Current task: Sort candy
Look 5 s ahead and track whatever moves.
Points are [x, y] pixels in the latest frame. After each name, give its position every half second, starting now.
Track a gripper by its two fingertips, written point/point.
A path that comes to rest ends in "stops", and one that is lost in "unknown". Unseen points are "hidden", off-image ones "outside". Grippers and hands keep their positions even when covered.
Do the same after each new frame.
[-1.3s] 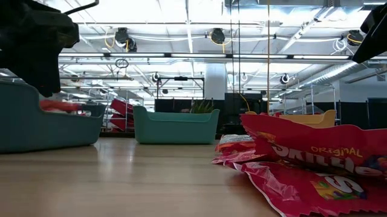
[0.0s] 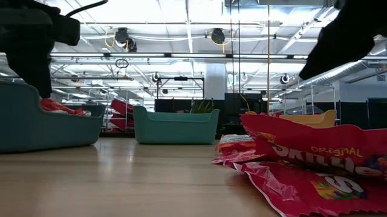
red Skittles packet: [249, 158] [248, 158] [248, 157] [247, 157] [239, 78] [263, 41] [301, 68] [300, 84] [301, 122] hidden hidden
robot's left gripper: [46, 97]/[47, 93] [51, 95]/[50, 91] [98, 47]/[92, 35] [98, 34]/[88, 17] [100, 24]/[90, 2] [96, 19]/outside [96, 20]/outside [99, 15]/outside [101, 10]/outside stops
robot's right gripper: [309, 63]/[303, 77] [274, 88]/[265, 98] [248, 138]/[249, 140] [249, 164]/[250, 160] [234, 96]/[234, 98] [252, 30]/[254, 32] [297, 69]/[299, 69] [297, 89]/[300, 89] [292, 88]/[304, 89] [291, 89]/[305, 91] [270, 73]/[280, 79]

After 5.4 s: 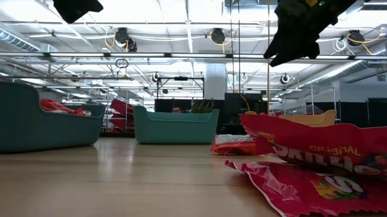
orange candy packet with white label: [238, 145] [238, 145] [238, 145] [238, 145] [238, 145] [238, 145] [236, 136] [231, 113] [201, 101] [134, 104] [67, 107]
robot's left gripper: [102, 8]/outside [105, 10]/outside [112, 4]/outside [128, 10]/outside [180, 49]/[185, 37] [236, 81]/[244, 76] [238, 139]/[245, 140] [228, 153]/[231, 154] [189, 70]/[191, 68] [93, 56]/[95, 53] [54, 74]/[56, 69]
robot's right gripper: [264, 58]/[270, 65] [273, 64]/[279, 71] [294, 68]/[297, 76] [319, 78]/[319, 85] [336, 113]/[330, 114] outside/[373, 150] outside outside outside/[386, 148] [383, 142]/[369, 140] [381, 140]/[368, 140]

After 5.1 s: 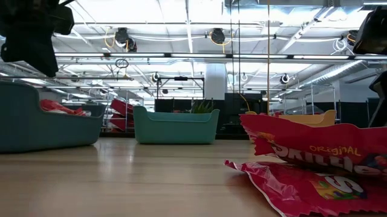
orange Reese's packet: hidden hidden hidden hidden hidden hidden hidden hidden hidden [331, 107] [323, 60]
red Skittles packet: [316, 187] [316, 187] [316, 187] [316, 187] [316, 187] [316, 187] [316, 187] [316, 187] [314, 185] [307, 181] [301, 178]
robot's left gripper: [52, 76]/[55, 71] [52, 78]/[58, 66] [53, 79]/[59, 64] [85, 38]/[61, 13] [89, 37]/[69, 10] [102, 32]/[88, 10] [161, 44]/[152, 36] [270, 47]/[277, 40] [334, 123]/[369, 133] [316, 162]/[331, 171] [298, 40]/[302, 37]
robot's right gripper: [381, 140]/[368, 140] [381, 141]/[369, 140] [381, 141]/[368, 140] [383, 140]/[369, 140] [383, 138]/[369, 139] outside/[374, 141] [383, 134]/[378, 143] [385, 135]/[376, 142] outside outside outside

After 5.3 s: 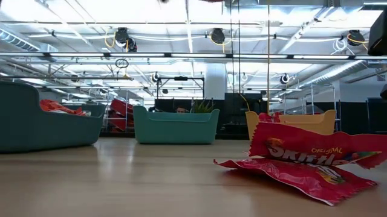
orange Reese's packet: hidden [92, 33] [68, 60] [56, 72] [62, 95] [67, 110] stops
red Skittles packet: [318, 146] [318, 146] [318, 146] [318, 146] [318, 146] [318, 146] [318, 146] [318, 146] [315, 147] [308, 137] [300, 109]
red Skittles packet: [301, 178] [301, 178] [301, 178] [301, 178] [301, 178] [301, 178] [301, 178] [301, 178] [297, 174] [292, 170] [292, 172]
robot's left gripper: [221, 1]/outside [103, 40]/[103, 36] [66, 78]/[67, 76] [60, 80]/[59, 79] [56, 83]/[52, 78] [57, 83]/[53, 77] [60, 81]/[52, 75] [61, 80]/[53, 74] [61, 80]/[54, 74] [61, 80]/[54, 74] [62, 78]/[56, 71]
robot's right gripper: outside outside outside [362, 128]/[362, 138] [347, 126]/[350, 137] [346, 125]/[349, 136] [333, 108]/[333, 123] [282, 73]/[279, 87] [306, 155]/[294, 158] [308, 159]/[306, 159] [286, 68]/[286, 69]

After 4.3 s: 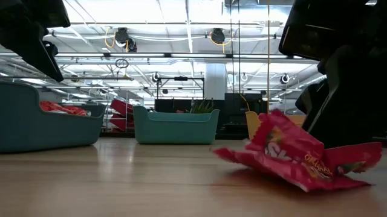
red Skittles packet: [311, 148] [304, 120] [296, 92] [288, 64] [284, 69] [280, 74] [276, 78] [276, 79] [276, 79] [276, 105] [277, 123]
robot's left gripper: [61, 80]/[54, 74] [61, 80]/[54, 74] [75, 66]/[65, 56] [86, 59]/[75, 47] [102, 41]/[92, 31] [111, 39]/[103, 30] [97, 30]/[87, 17] [100, 39]/[89, 28] [99, 55]/[88, 45] stops
robot's right gripper: [305, 169]/[297, 169] [299, 101]/[297, 103] [276, 45]/[276, 45] [287, 70]/[287, 70] [283, 77]/[283, 77] [275, 82]/[275, 82] [275, 83]/[276, 83] [275, 84]/[276, 84] [275, 84]/[276, 84] [275, 84]/[277, 85] [264, 67]/[271, 71]

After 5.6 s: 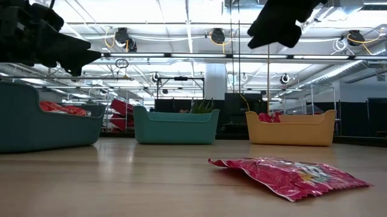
red Skittles packet: [292, 176] [287, 176] [279, 176] [278, 157] [275, 75] [279, 36] [289, 83] [296, 123] stops
robot's right gripper: [250, 35]/[251, 46] [266, 84]/[260, 96] [283, 171]/[268, 168] [280, 188]/[278, 187] [274, 57]/[274, 57] [279, 36]/[279, 36] [289, 69]/[289, 69] [286, 72]/[293, 74] [270, 54]/[274, 61] outside/[271, 7] outside/[278, 6]

